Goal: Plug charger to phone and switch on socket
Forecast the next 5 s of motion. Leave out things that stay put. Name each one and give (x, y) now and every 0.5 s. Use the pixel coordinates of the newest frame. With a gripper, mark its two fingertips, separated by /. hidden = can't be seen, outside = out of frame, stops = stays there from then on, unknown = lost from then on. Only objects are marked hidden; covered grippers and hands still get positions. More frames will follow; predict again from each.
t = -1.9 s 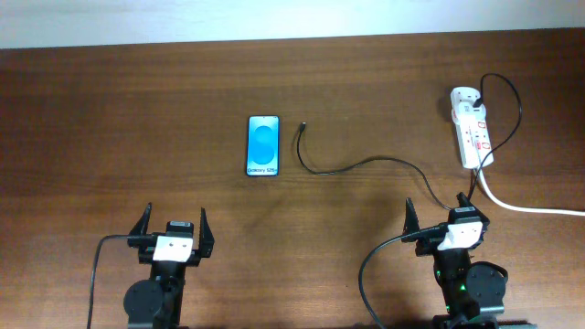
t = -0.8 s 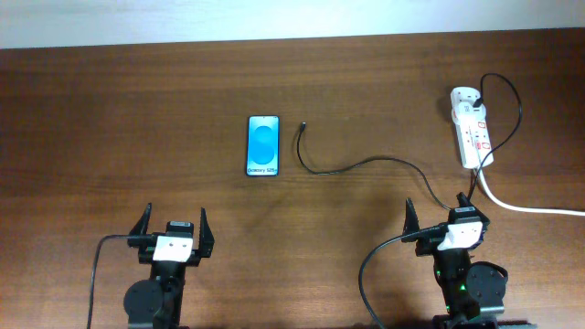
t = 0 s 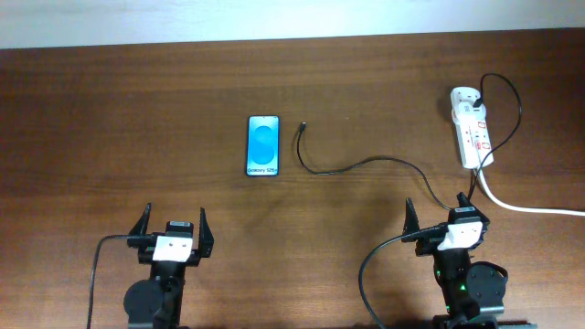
robot's left gripper: (149, 208)/(200, 211) (150, 209)/(201, 211) (154, 203)/(205, 208) (157, 149)/(212, 164) (187, 84)/(231, 97) (197, 90)/(237, 96) (227, 117)/(269, 119) (241, 137)/(281, 136) (242, 144)/(281, 143) (244, 148)/(282, 147) (248, 148)/(278, 147)
robot's right gripper: (409, 199)/(458, 194) (409, 199)/(458, 194) (404, 200)/(450, 194) (417, 174)/(468, 167) (401, 142)/(448, 134) (377, 141)/(416, 141) (371, 145)/(408, 145) stops

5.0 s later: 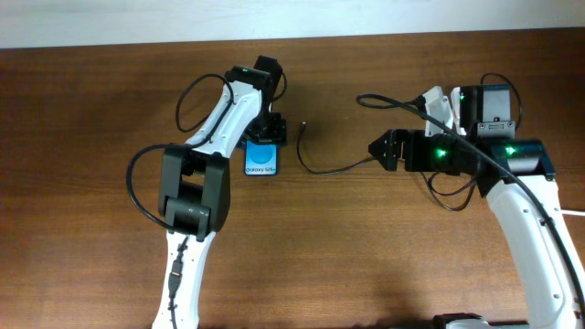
blue-screen Galaxy phone: (261, 145) (261, 145) (262, 122) (257, 126) (281, 110) (276, 113) (288, 127) (292, 133) (297, 136) (307, 141) (304, 150)
robot's left gripper: (248, 148)/(278, 147) (248, 149)/(278, 147) (247, 122)/(279, 117) (249, 138)/(271, 113) (277, 122)/(288, 88) (272, 130)/(283, 97) (281, 142)/(294, 112) (286, 148)/(301, 119) (292, 150)/(308, 121) (302, 153)/(320, 125) (310, 136)/(312, 132)
robot's right gripper: (371, 148)/(408, 149) (371, 148)/(408, 149) (371, 148)/(408, 148) (371, 140)/(407, 144) (371, 136)/(407, 142) (371, 131)/(406, 138) (327, 130)/(360, 142) (305, 135)/(330, 143) (304, 135)/(324, 142) (306, 137)/(320, 142) (311, 145)/(311, 145)

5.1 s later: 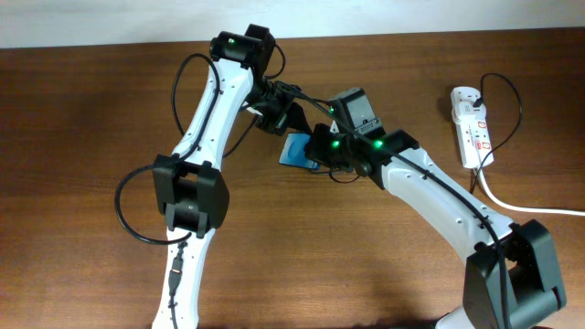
blue-screen Galaxy phone: (303, 152) (363, 89) (362, 53) (340, 57) (341, 58) (345, 53) (331, 48) (328, 37) (319, 39) (312, 41) (274, 64)
robot's left gripper: (310, 133)/(310, 133) (325, 100)/(328, 96) (328, 69)/(331, 57) (336, 71)/(339, 55) (338, 66)/(340, 56) (341, 61)/(343, 52) (322, 54)/(324, 49) (319, 41)/(319, 37) (313, 37)/(315, 27) (312, 31)/(312, 29) (252, 62)/(252, 61)
robot's right gripper: (309, 146)/(310, 147) (371, 88)/(371, 89) (367, 58)/(367, 58) (345, 61)/(345, 61) (346, 61)/(346, 62) (350, 56)/(350, 56) (338, 53)/(339, 53) (334, 43)/(334, 44) (321, 46)/(321, 46) (318, 42)/(318, 49) (362, 62)/(380, 97)

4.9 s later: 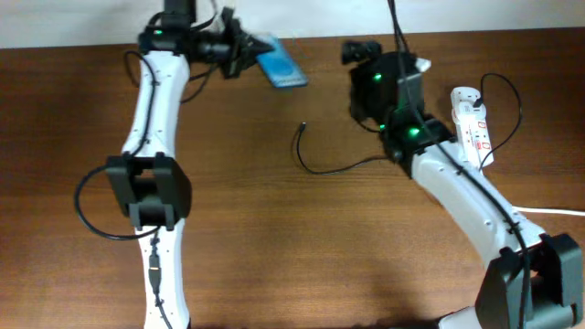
blue-screen Galaxy phone: (279, 61) (257, 75) (235, 89) (222, 98) (222, 100) (247, 102) (259, 97) (261, 90) stops
black charger cable: (413, 155) (413, 155) (413, 155) (413, 155) (414, 156) (435, 154) (423, 155) (394, 156) stops
robot's left gripper: (274, 49)/(274, 48) (246, 89)/(247, 88) (225, 81)/(225, 80) (225, 83)/(225, 82) (225, 84)/(225, 84) (249, 89)/(249, 89) (265, 73)/(265, 73) stops
robot's right gripper: (346, 44)/(354, 84) (348, 117)/(379, 127) (313, 114)/(328, 117) (295, 129)/(304, 134) (300, 134)/(300, 134) (359, 100)/(360, 101) (331, 149)/(331, 149) (269, 156)/(270, 156) (267, 151)/(267, 151) stops

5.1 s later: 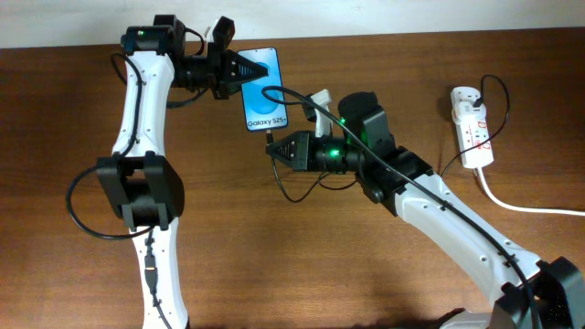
blue-screen Galaxy phone: (263, 90) (262, 89) (268, 91) (274, 92) (277, 98) (276, 130) (276, 149) (278, 158) (274, 159) (261, 157) (261, 157)
black charger cable: (392, 154) (392, 154) (394, 155) (397, 156) (398, 157) (401, 168) (403, 174) (404, 177) (403, 177) stops
robot's left gripper: (267, 72)/(267, 71) (267, 71)/(267, 70) (270, 71)/(270, 71) (274, 73)/(274, 72) (283, 81)/(283, 80) (282, 125)/(282, 124) (277, 137)/(278, 137) (277, 151)/(285, 147) (262, 153)/(276, 148) (241, 150)/(265, 145) (216, 85)/(242, 82)
robot's right gripper: (270, 149)/(270, 149) (270, 147)/(270, 147) (271, 146)/(271, 146) (273, 146)/(274, 146) (269, 144)/(286, 145) (310, 140)/(338, 149) (326, 141)/(355, 153) (326, 143)/(355, 155) (326, 144)/(355, 155) (326, 144)/(355, 155) (349, 134)/(389, 140)

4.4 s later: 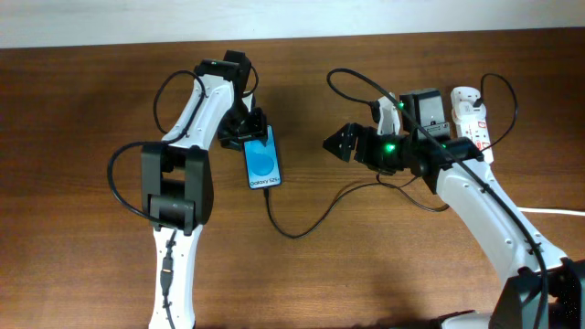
robot's left gripper: (241, 150)/(265, 145) (222, 101)/(247, 98) (193, 62)/(243, 58) stops
robot's right gripper: (326, 144)/(355, 155) (339, 147)/(375, 155) (495, 99)/(544, 125) (568, 118)/outside (509, 118)/(535, 144) (489, 120)/(518, 141) (487, 121)/(517, 141) (483, 121)/(514, 139) stops

